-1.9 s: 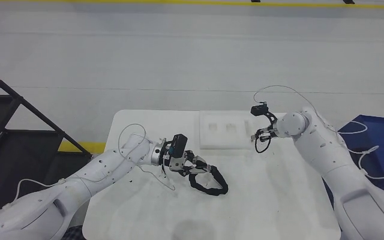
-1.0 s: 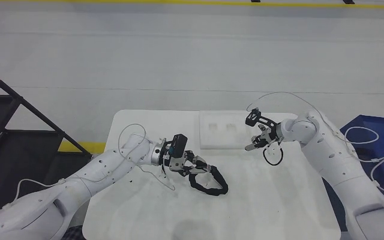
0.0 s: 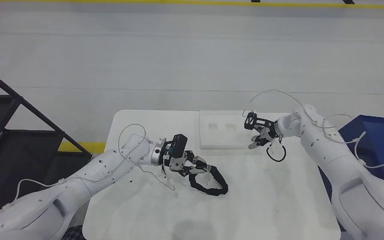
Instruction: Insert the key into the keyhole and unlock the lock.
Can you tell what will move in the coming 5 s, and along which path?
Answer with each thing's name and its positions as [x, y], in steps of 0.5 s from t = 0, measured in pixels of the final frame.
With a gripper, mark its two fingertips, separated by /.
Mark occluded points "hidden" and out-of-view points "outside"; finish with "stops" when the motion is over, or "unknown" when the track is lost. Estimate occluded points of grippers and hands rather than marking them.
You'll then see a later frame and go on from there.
small silver key: [253, 139] [253, 139] [253, 139] [252, 138] [252, 133] [251, 131] [250, 132] [252, 132] [246, 135] [242, 142] [236, 152]
robot's right gripper: [249, 149]/[256, 130] [252, 144]/[256, 134] [252, 142]/[254, 138] [252, 139]/[252, 139] [253, 134]/[253, 134] [250, 131]/[250, 131] [250, 132]/[250, 131] [253, 133]/[253, 133] [248, 133]/[248, 132] [242, 143]/[242, 143] [237, 150]/[237, 150]

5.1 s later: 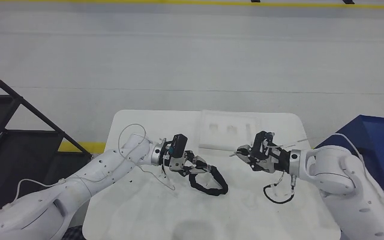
black chain lock: [209, 180] [209, 180] [213, 177] [216, 174] [218, 170] [220, 167] stops
robot's left gripper: [207, 168]/[207, 169] [208, 168]/[207, 169] [217, 166]/[216, 168] [218, 161]/[218, 162] [221, 158]/[221, 159] [225, 158]/[226, 160] stops
robot's right gripper: [236, 154]/[236, 154] [233, 158]/[234, 158] [228, 162]/[228, 162] [231, 160]/[231, 160] [230, 162]/[231, 162] [239, 158]/[239, 157] [238, 157]/[238, 157] stops

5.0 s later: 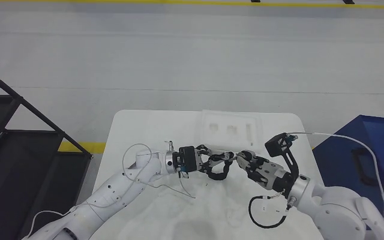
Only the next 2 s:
robot's right gripper: [236, 157]/[236, 157] [236, 155]/[236, 155] [238, 151]/[239, 151] [237, 149]/[237, 149] [233, 152]/[233, 152]

